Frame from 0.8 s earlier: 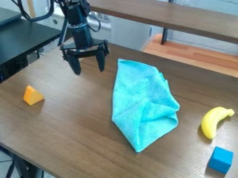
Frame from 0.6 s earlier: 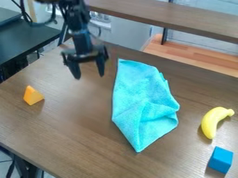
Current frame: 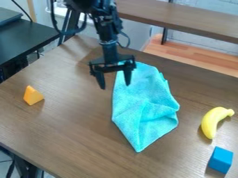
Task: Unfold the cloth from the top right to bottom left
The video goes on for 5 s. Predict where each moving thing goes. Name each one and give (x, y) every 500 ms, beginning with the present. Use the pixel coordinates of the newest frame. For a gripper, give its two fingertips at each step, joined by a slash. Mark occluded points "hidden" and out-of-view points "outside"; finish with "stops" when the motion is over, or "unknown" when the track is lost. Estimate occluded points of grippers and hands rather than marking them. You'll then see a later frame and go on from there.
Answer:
turquoise cloth: (142, 102) (142, 102) (142, 102) (142, 102) (142, 102) (142, 102) (142, 103) (141, 103) (137, 101) (131, 97) (123, 98)
black robot gripper: (103, 89)/(128, 85) (122, 89)/(147, 86) (138, 87)/(163, 83) (147, 90)/(167, 87) (156, 94)/(172, 92) (149, 92)/(161, 90) (131, 87)/(139, 85) (113, 82)/(117, 79) (95, 81)/(99, 79) (78, 82)/(82, 80) (70, 84)/(74, 82)

